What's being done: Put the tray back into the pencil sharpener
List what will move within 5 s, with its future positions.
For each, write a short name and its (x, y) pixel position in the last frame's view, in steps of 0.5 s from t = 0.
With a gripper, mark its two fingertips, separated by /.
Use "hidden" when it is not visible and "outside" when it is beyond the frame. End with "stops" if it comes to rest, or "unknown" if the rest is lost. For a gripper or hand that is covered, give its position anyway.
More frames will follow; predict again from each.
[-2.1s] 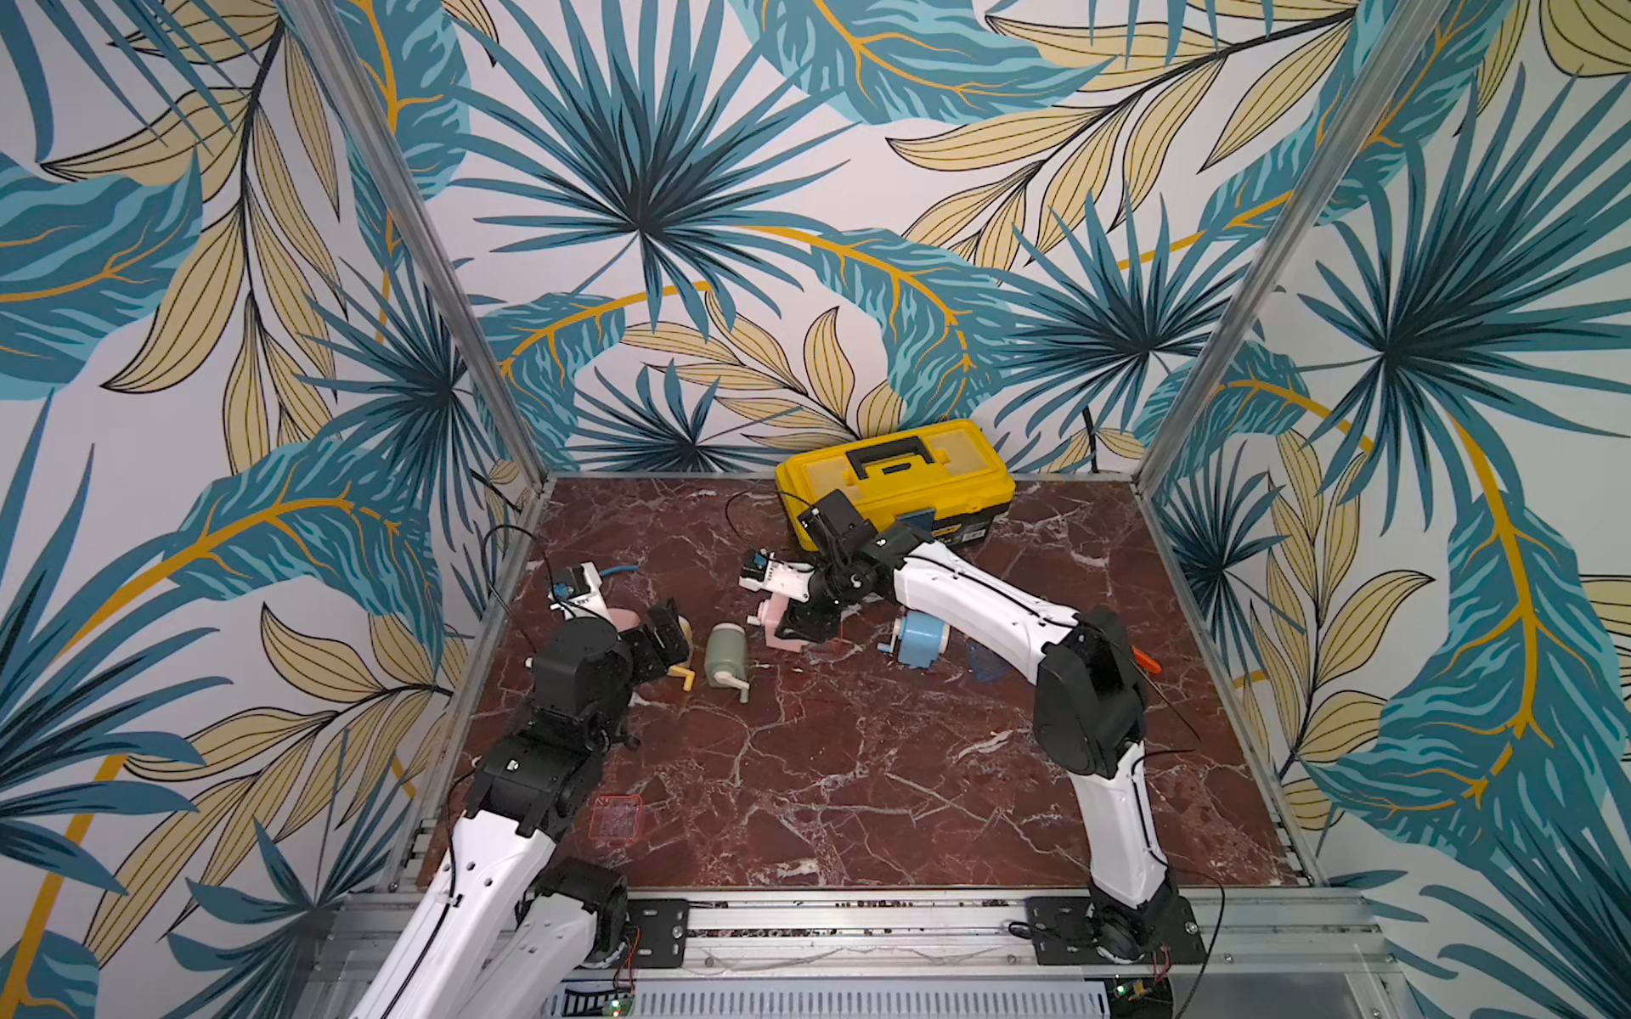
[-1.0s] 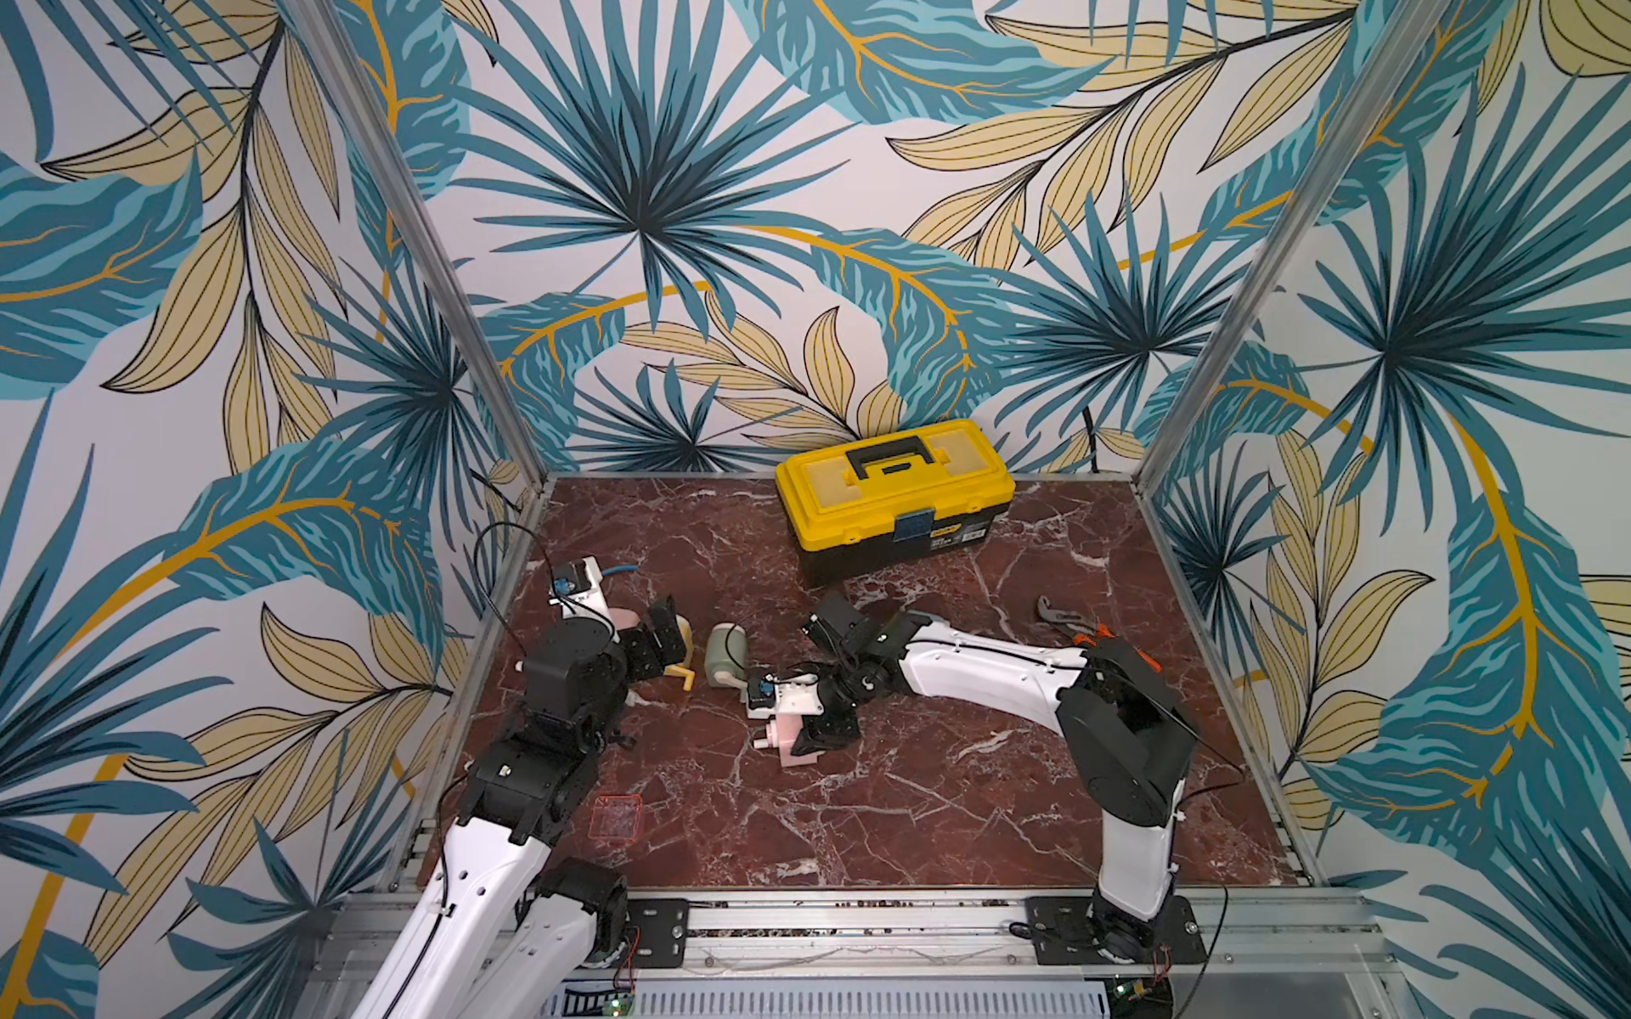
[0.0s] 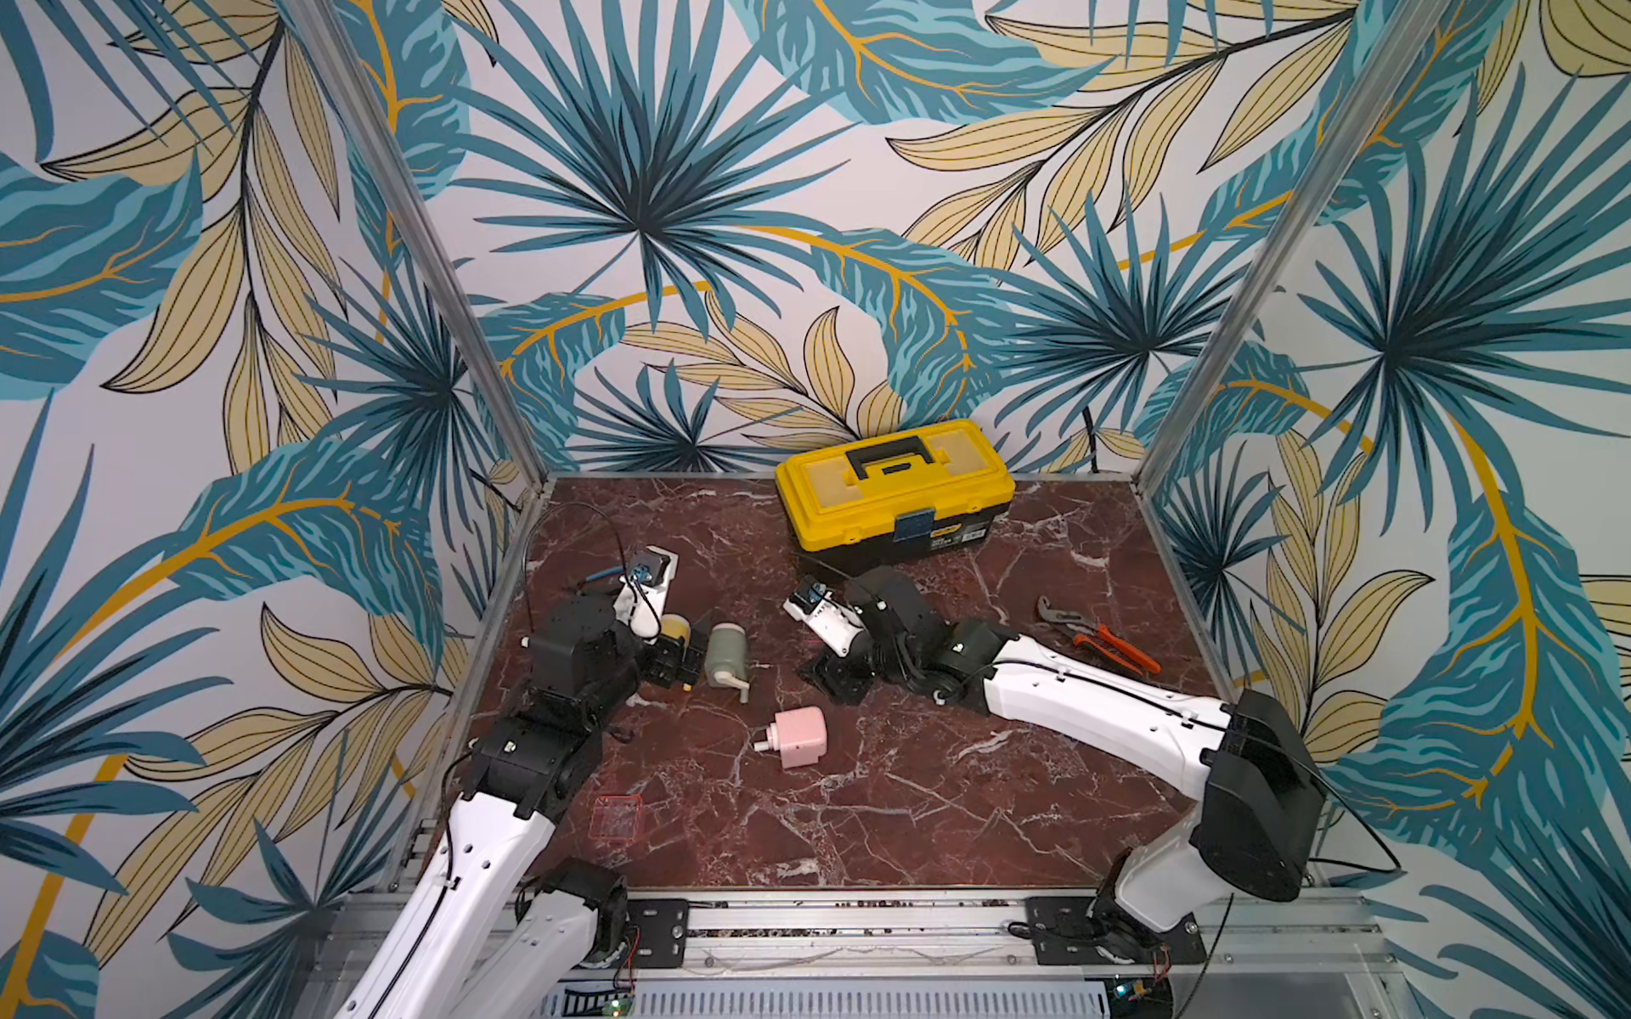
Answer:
clear pink tray: hidden (828, 627) (828, 627) (828, 627) (828, 627) (828, 627) (828, 627) (864, 642) (879, 721) (874, 729) (870, 734)
robot's left gripper: (637, 589)/(709, 615) (657, 589)/(723, 627) (661, 597)/(725, 636) (662, 598)/(726, 637) (668, 601)/(729, 640) (669, 602)/(730, 640) (671, 602)/(732, 642) (683, 596)/(740, 643) (724, 623)/(764, 682) (754, 656)/(782, 720) (769, 675)/(792, 740)
robot's right gripper: (799, 673)/(822, 638) (817, 620)/(842, 616) (835, 617)/(852, 619) (836, 627)/(849, 629) (836, 613)/(843, 614) (839, 621)/(846, 622) (839, 625)/(840, 625) (870, 642)/(871, 642) (891, 723)/(891, 723) (877, 722)/(884, 720) (888, 711)/(911, 708)

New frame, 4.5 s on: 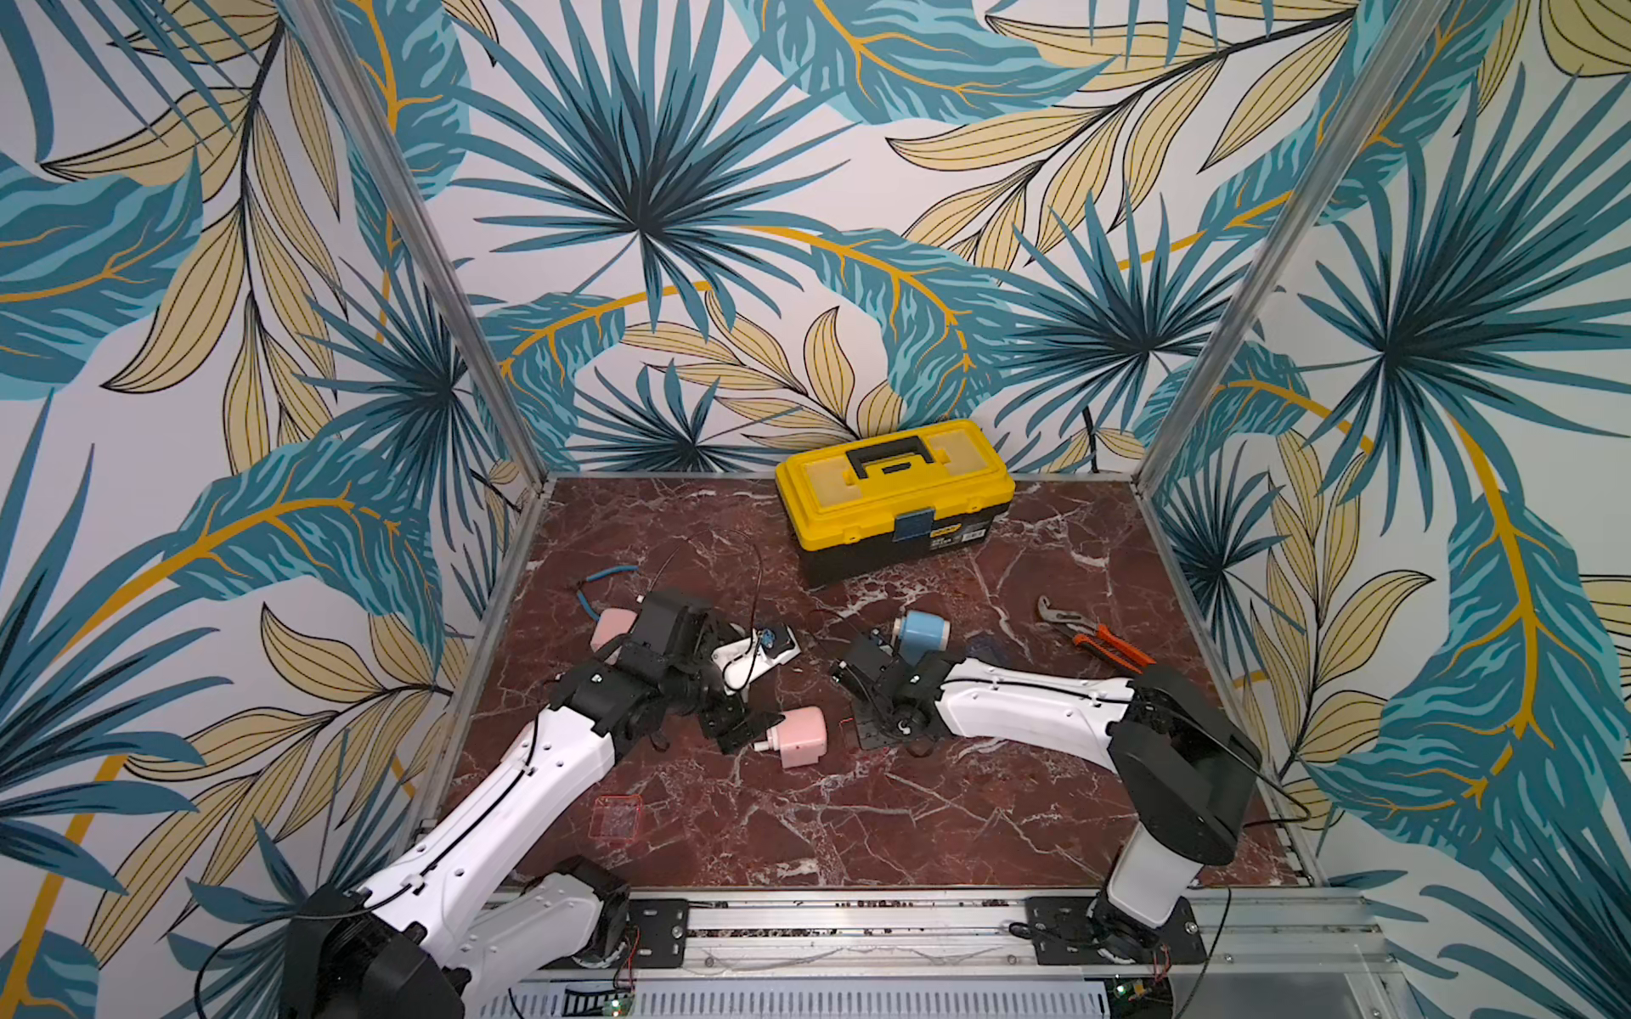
pink pencil sharpener: (795, 736) (795, 736) (796, 736) (799, 736) (803, 736) (824, 739) (833, 734) stops
robot's left gripper: (753, 654)/(781, 718) (768, 673)/(791, 738) (785, 701)/(800, 765) (791, 710)/(800, 762) (795, 716)/(800, 753) (819, 722)/(824, 758) stops
robot's right gripper: (878, 722)/(884, 721) (886, 712)/(907, 709) (905, 713)/(935, 714) (897, 710)/(926, 714) (885, 714)/(912, 718) (875, 719)/(898, 723) (865, 728)/(884, 731) (860, 731)/(876, 734) (876, 720)/(893, 725) (878, 727)/(888, 729) (855, 731)/(864, 734)

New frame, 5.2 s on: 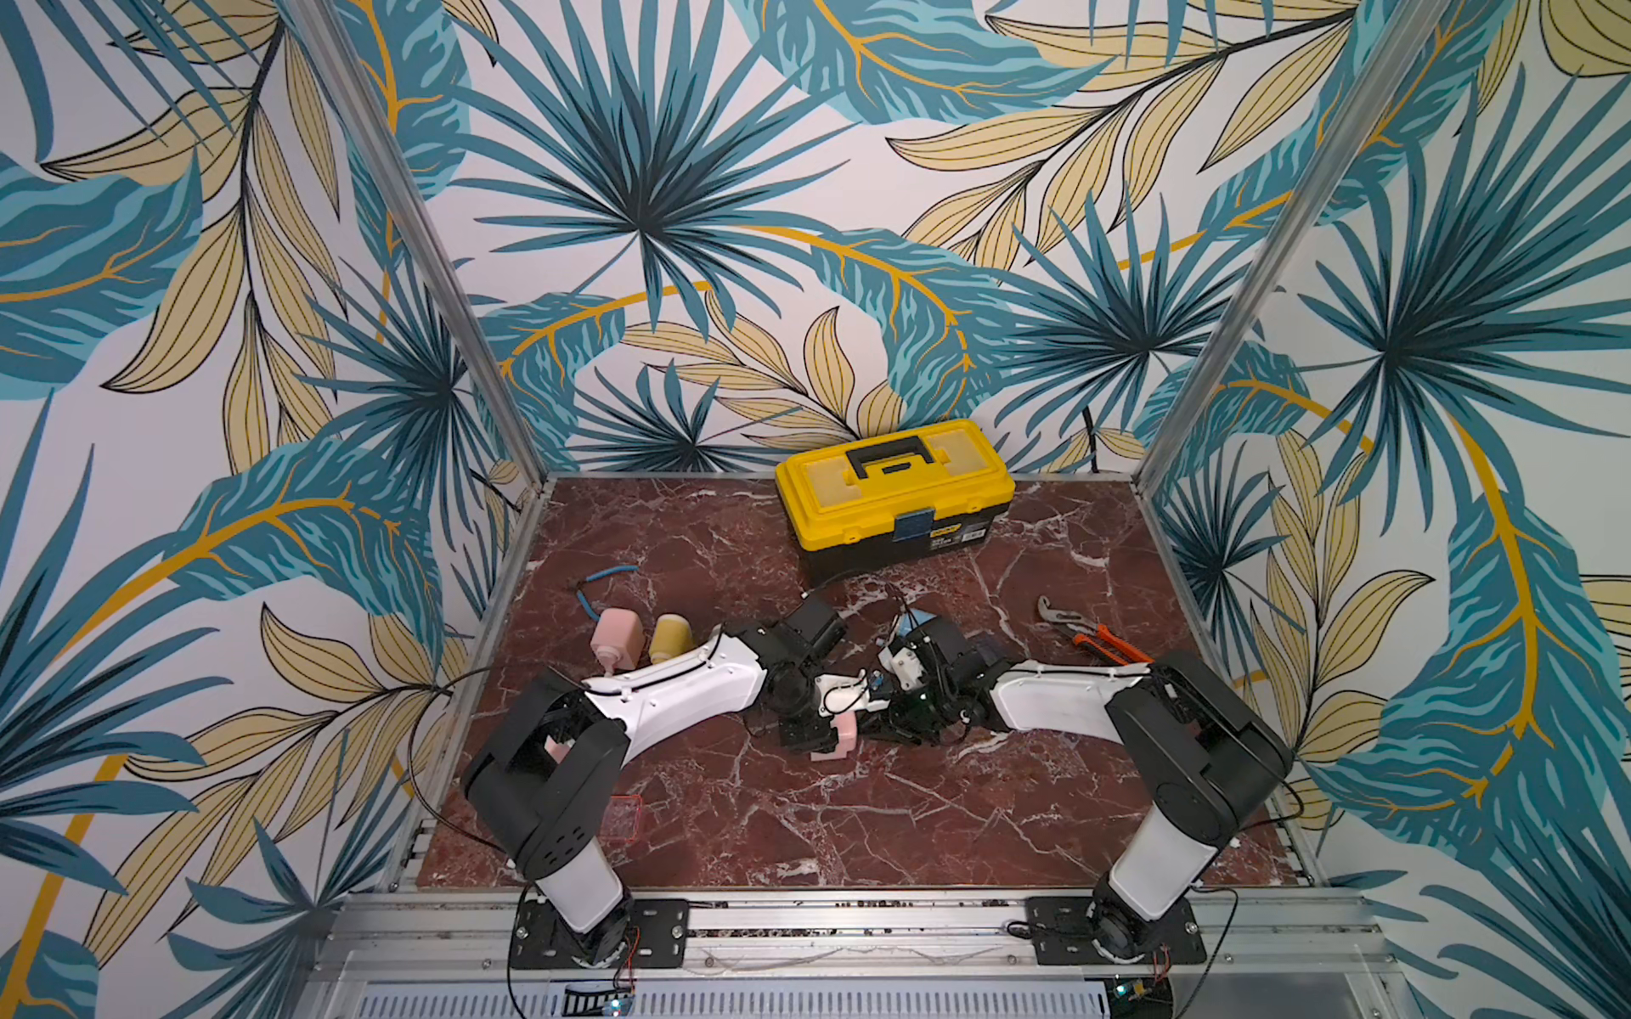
pink pencil sharpener: (836, 731) (831, 706) hidden hidden hidden hidden (787, 667) stops
robot's left gripper: (825, 714)/(830, 749) (813, 692)/(830, 724) (775, 667)/(810, 679) (774, 660)/(809, 665) (771, 662)/(805, 665) (765, 661)/(813, 664) (745, 601)/(799, 603) (761, 589)/(813, 597) stops
robot's right gripper: (856, 729)/(865, 733) (912, 708)/(926, 712) (923, 687)/(939, 691) (926, 693)/(942, 696) (927, 691)/(943, 694) (929, 688)/(945, 692) (957, 683)/(981, 688) (992, 669)/(1021, 682) (990, 662)/(1012, 678) (995, 669)/(1004, 677) (999, 677)/(1000, 678)

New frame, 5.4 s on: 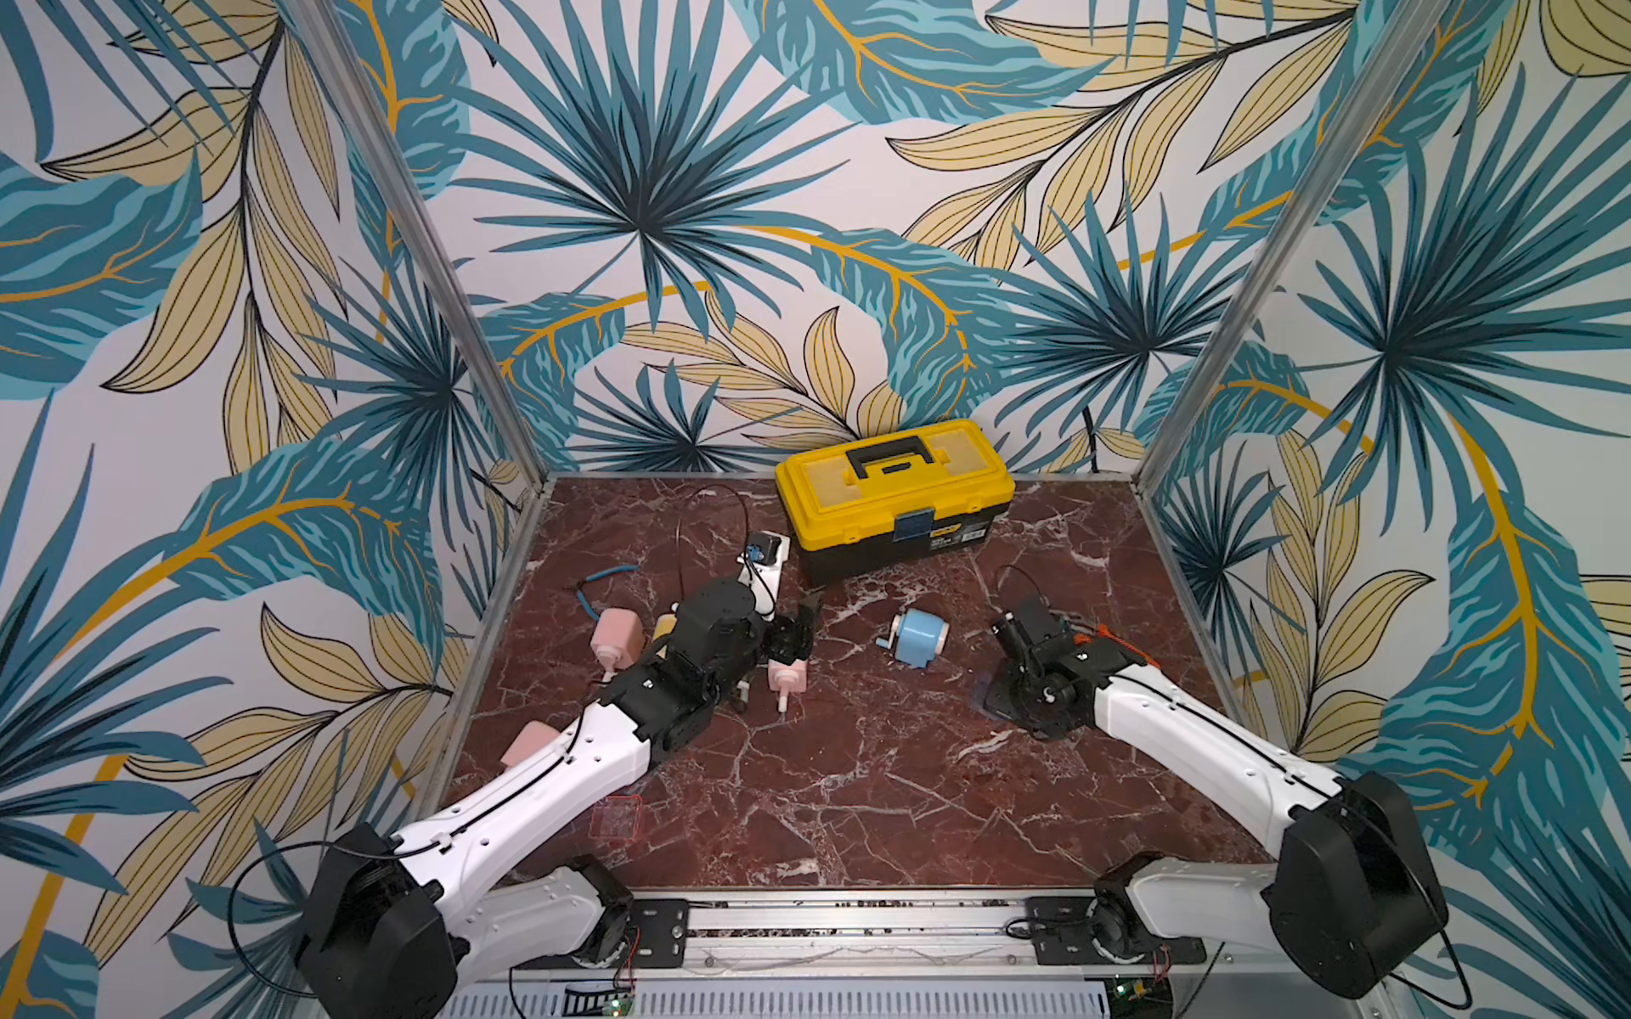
blue pencil sharpener: (917, 639) (917, 639) (917, 639) (917, 639) (917, 640) (915, 642) (915, 643) (910, 663) (889, 733) (876, 752) (876, 753)
clear blue tray: (1002, 698) (966, 752) stops
robot's left gripper: (769, 580)/(819, 596) (777, 579)/(826, 597) (778, 579)/(827, 598) (778, 578)/(827, 597) (762, 581)/(813, 599) (750, 581)/(802, 597) (749, 581)/(800, 597) (747, 582)/(799, 596) (723, 596)/(776, 605) stops
robot's right gripper: (1009, 705)/(1010, 705) (982, 757)/(982, 757) (961, 757)/(981, 756) (951, 646)/(1000, 621) (911, 644)/(938, 602) (910, 655)/(929, 620) (909, 649)/(923, 623) (910, 657)/(921, 628) (897, 761)/(891, 723) (883, 767)/(876, 729) (874, 772)/(865, 715)

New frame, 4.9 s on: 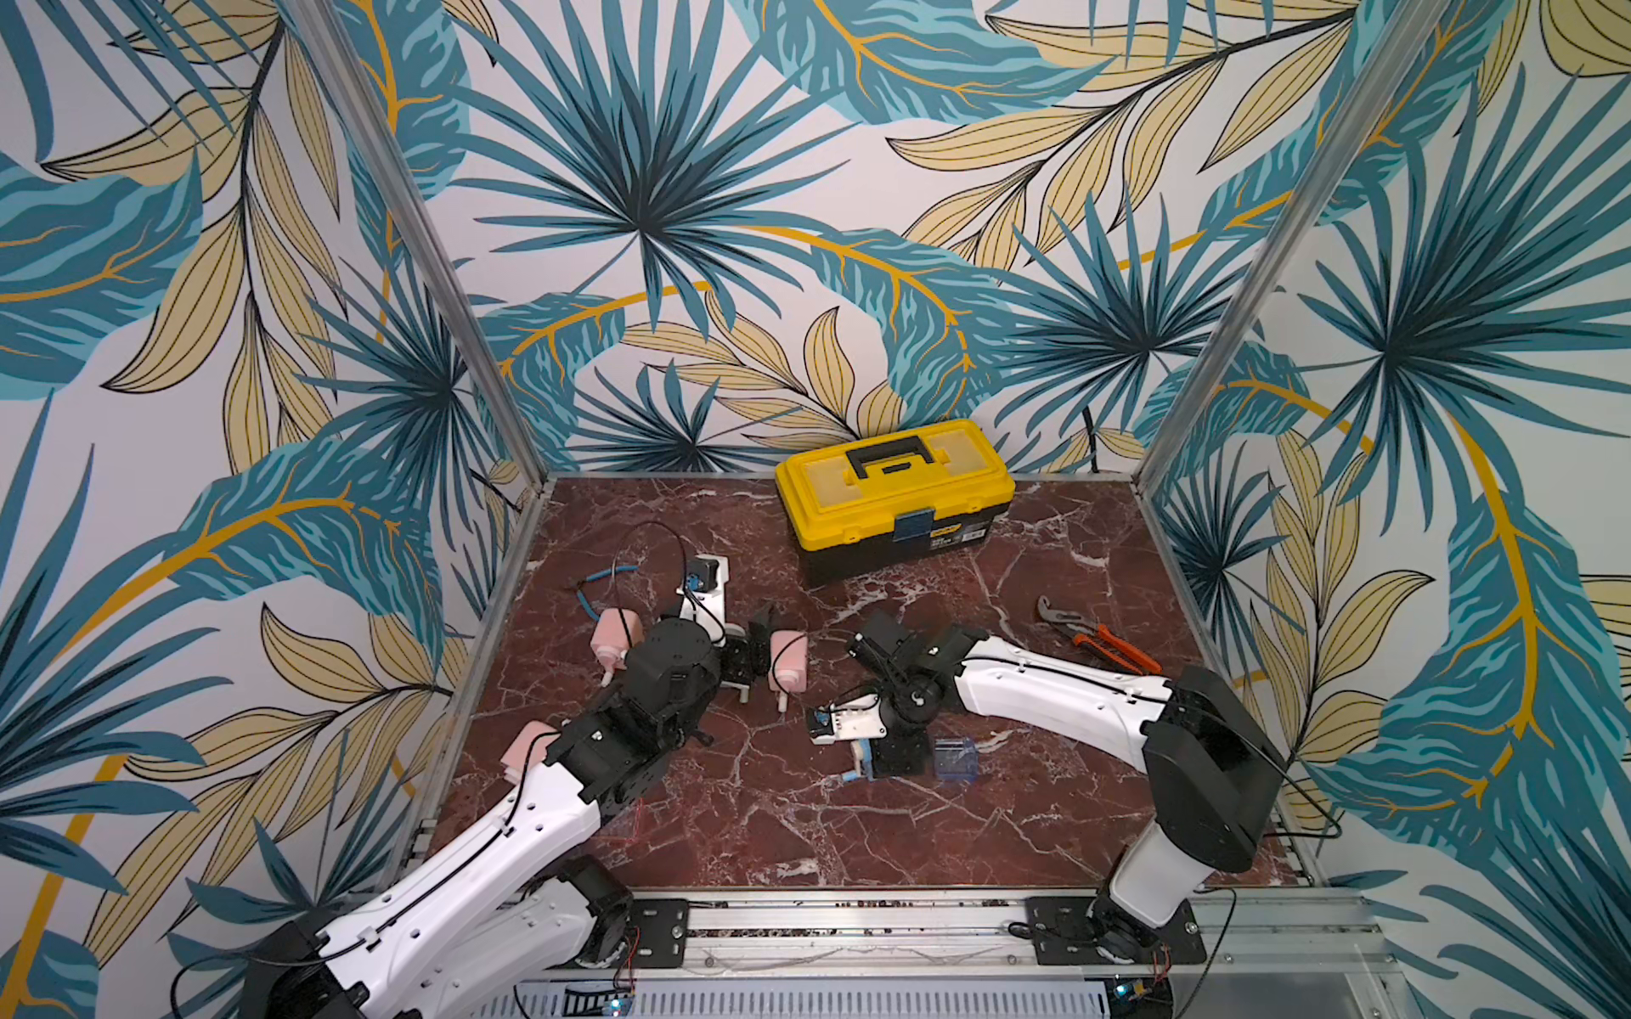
blue pencil sharpener: (874, 754) (882, 749) (884, 747) (886, 745) (887, 744) (889, 744) (896, 748) (906, 756) stops
robot's left gripper: (714, 598)/(768, 606) (747, 598)/(799, 625) (856, 674)/(882, 734) (875, 703)/(898, 762) (866, 723)/(883, 769) (872, 727)/(883, 764) (885, 732)/(892, 771) (896, 738)/(899, 778) (904, 734)/(906, 774) stops
robot's right gripper: (877, 774)/(867, 719) (881, 703)/(912, 661) (979, 686)/(1026, 692) (984, 710)/(1029, 723) (970, 730)/(1010, 746) (957, 747)/(988, 758) (963, 754)/(984, 760) (961, 757)/(974, 761) (955, 756)/(966, 758) (951, 755)/(961, 756) (940, 754)/(946, 755)

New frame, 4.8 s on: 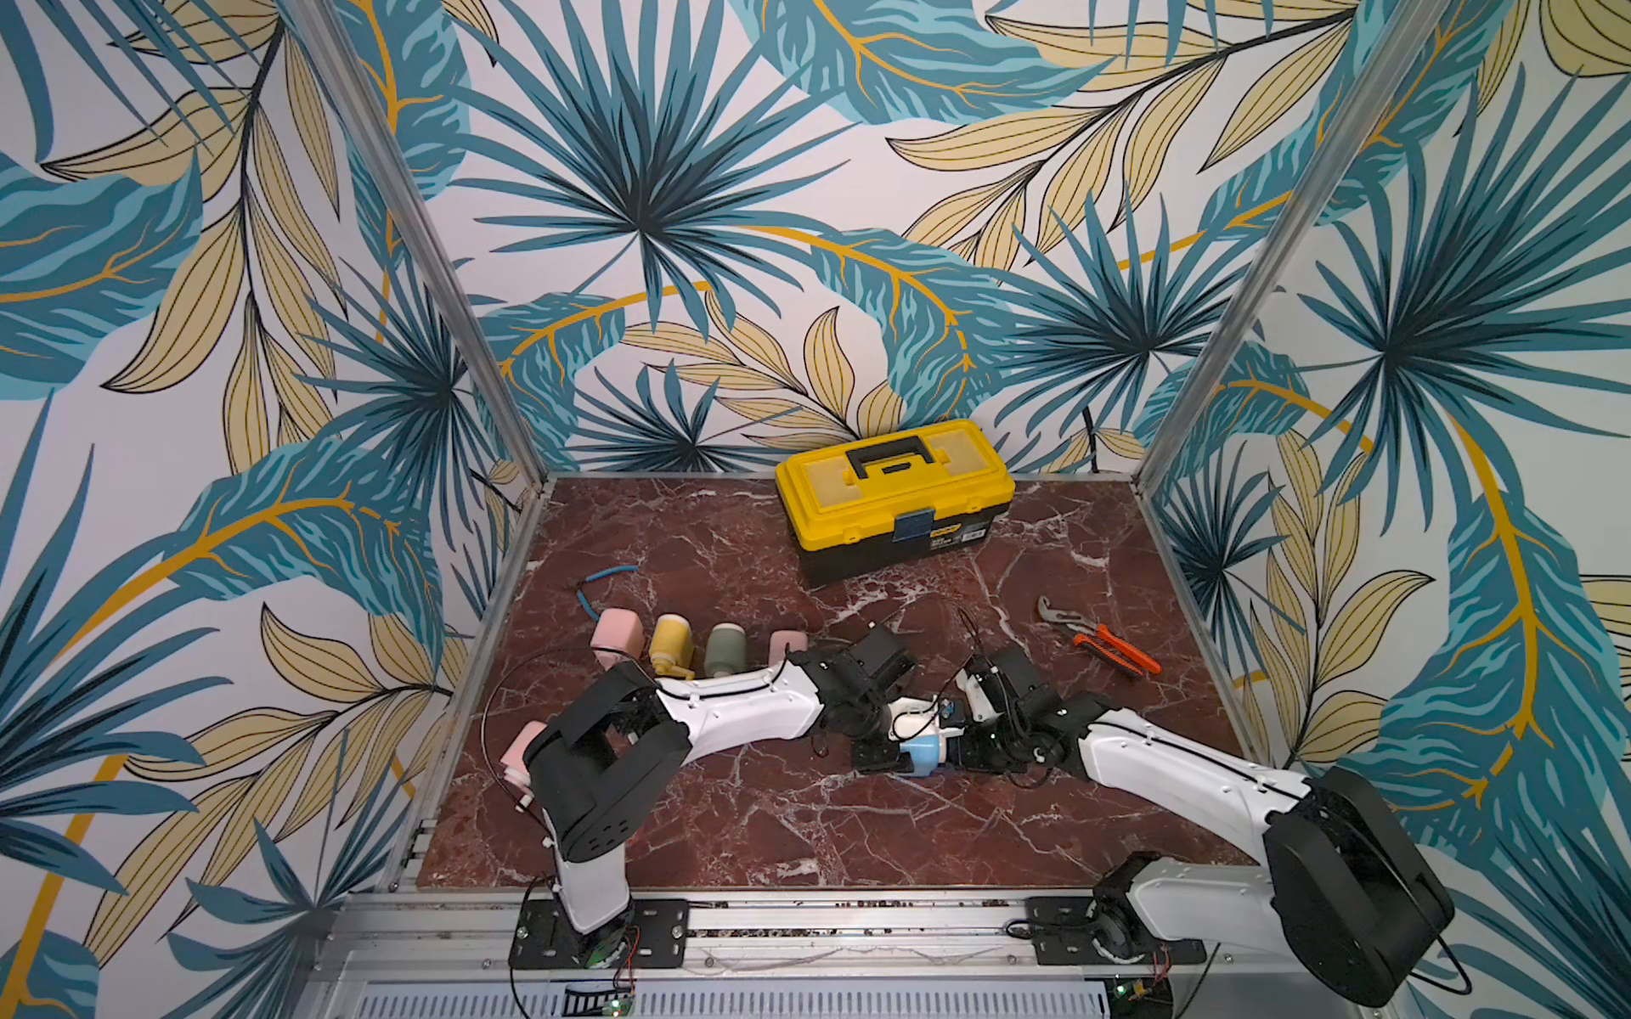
blue pencil sharpener: (915, 749) (912, 746) (907, 744) (905, 743) (905, 728) (894, 711) (878, 692) (866, 678) (864, 683) (864, 683) hidden
robot's left gripper: (907, 729)/(909, 768) (903, 727)/(905, 766) (897, 725)/(901, 763) (897, 725)/(901, 763) (893, 717)/(899, 756) (862, 671)/(889, 699) (833, 658)/(870, 667) (835, 659)/(871, 666) (831, 670)/(868, 675) (829, 674)/(876, 681) (837, 671)/(892, 685)
robot's right gripper: (942, 753)/(949, 753) (937, 754)/(948, 755) (960, 736)/(966, 737) (930, 747)/(935, 749) (939, 733)/(945, 735) (1006, 724)/(1015, 728) stops

